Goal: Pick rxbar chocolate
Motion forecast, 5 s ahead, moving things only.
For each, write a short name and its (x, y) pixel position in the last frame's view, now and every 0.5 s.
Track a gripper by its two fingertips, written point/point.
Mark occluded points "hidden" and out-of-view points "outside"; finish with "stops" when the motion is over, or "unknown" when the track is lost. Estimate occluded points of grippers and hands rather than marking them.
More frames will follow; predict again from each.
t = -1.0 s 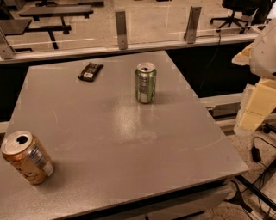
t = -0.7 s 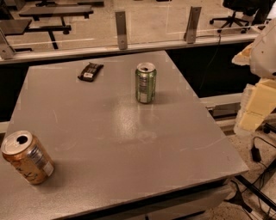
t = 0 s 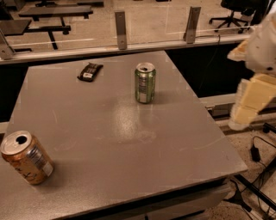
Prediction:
robot gripper: (236, 127)/(229, 57) (210, 107)/(202, 43) (185, 90)/(177, 31) (157, 82)/(146, 27) (132, 78)/(117, 29) (122, 80)/(102, 34) (115, 80)/(87, 38) (117, 79)/(80, 42) (119, 78)/(72, 51) (118, 76)/(67, 60) (116, 76)/(66, 64)

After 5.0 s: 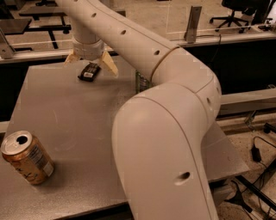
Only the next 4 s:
black chocolate RXBAR: (91, 72) (91, 72) (91, 72) (92, 72) (93, 72) (94, 69) (97, 64) (96, 61) (92, 58)
robot gripper: (116, 76)/(66, 64) (115, 78)/(67, 73) (112, 79)/(72, 79) (101, 78)/(81, 78) (95, 78)/(85, 79) (95, 75)/(86, 75) (97, 70)/(88, 69) (97, 66)/(88, 65) (93, 63)/(84, 62)

